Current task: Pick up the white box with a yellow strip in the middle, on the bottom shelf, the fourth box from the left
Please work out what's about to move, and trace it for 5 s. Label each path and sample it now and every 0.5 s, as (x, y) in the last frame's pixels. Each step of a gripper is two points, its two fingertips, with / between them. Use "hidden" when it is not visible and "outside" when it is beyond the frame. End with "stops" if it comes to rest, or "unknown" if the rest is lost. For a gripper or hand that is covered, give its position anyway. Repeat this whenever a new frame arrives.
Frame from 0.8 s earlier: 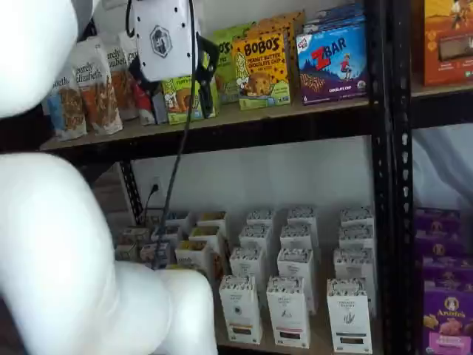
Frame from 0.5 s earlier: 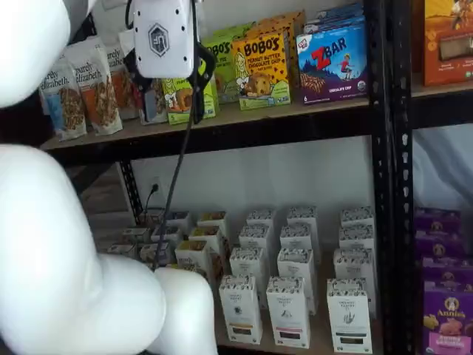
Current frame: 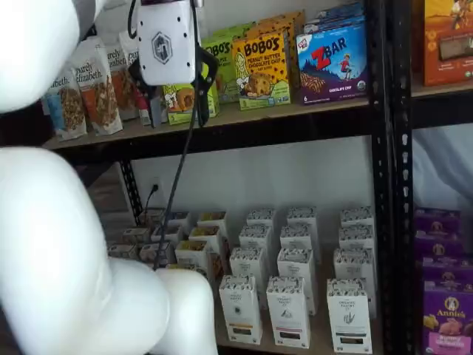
gripper: (158, 116)/(201, 116) (168, 129)/(210, 127) (176, 147)/(215, 146) (181, 179)/(217, 177) (181, 199)/(215, 198) (188, 211)/(220, 211) (191, 226)/(221, 228) (196, 236)/(224, 237) (200, 250)/(228, 251) (206, 258)/(233, 259) (212, 262)/(238, 263)

